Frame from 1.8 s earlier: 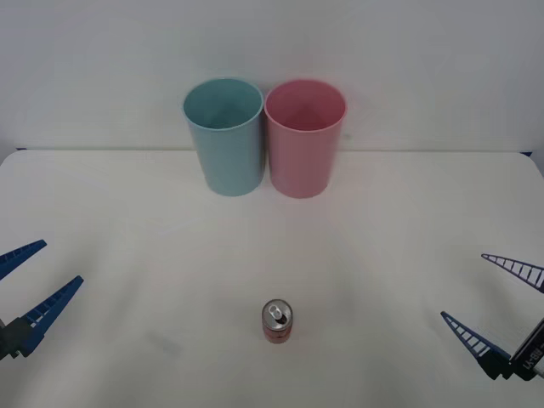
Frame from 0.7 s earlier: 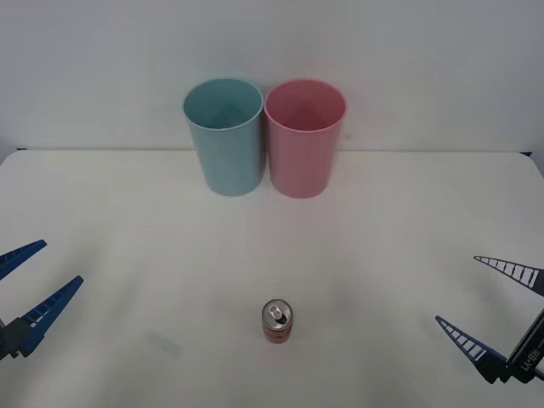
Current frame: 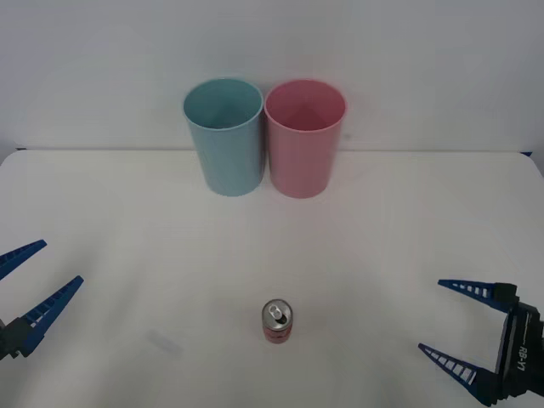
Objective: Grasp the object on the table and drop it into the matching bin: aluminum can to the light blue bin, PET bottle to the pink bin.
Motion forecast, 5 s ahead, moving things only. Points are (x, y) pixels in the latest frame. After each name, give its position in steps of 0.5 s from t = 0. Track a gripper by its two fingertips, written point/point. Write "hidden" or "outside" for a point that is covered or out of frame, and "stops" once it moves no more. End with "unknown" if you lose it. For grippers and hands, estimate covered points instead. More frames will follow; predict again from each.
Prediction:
red aluminum can: (277, 321) (277, 321) (277, 321) (277, 321) (277, 321) (277, 321) (277, 321) (277, 321) (278, 320) (291, 305) (307, 280)
robot's right gripper: (423, 342)/(442, 284) (414, 357)/(424, 301) (383, 367)/(391, 305) (353, 360)/(361, 301) (318, 360)/(326, 300) (287, 356)/(299, 299) (259, 351)/(272, 296) (257, 339)/(267, 298) (262, 320)/(263, 316) (265, 313)/(266, 309) (288, 284)/(288, 281)

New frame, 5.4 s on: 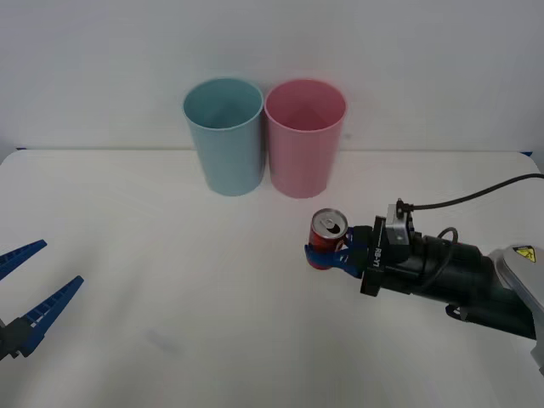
red aluminum can: (326, 239) (338, 170) (301, 115) (242, 75) (207, 55) (205, 48) (208, 59) (220, 120) (225, 122) stops
robot's right gripper: (305, 237)/(306, 234) (315, 166)/(317, 163) (275, 111)/(278, 109) (218, 73)/(221, 71) (187, 52)/(190, 51) (195, 45)/(198, 44) (196, 48)/(200, 46) (177, 58)/(219, 37) (192, 64)/(236, 37) (233, 92)/(273, 59) (294, 154)/(328, 113)

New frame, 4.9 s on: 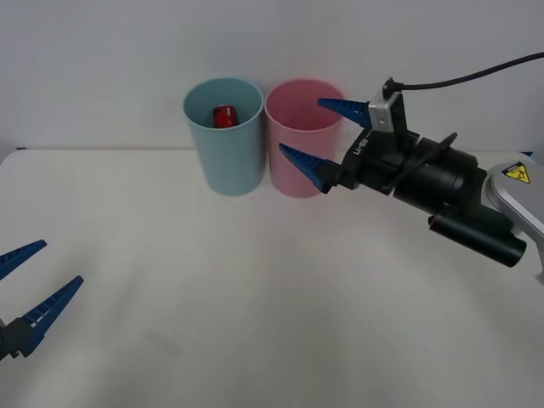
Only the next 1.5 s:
robot's right gripper: (285, 146)/(320, 106) (355, 204)/(382, 159) (418, 246)/(445, 198) (444, 278)/(468, 232)

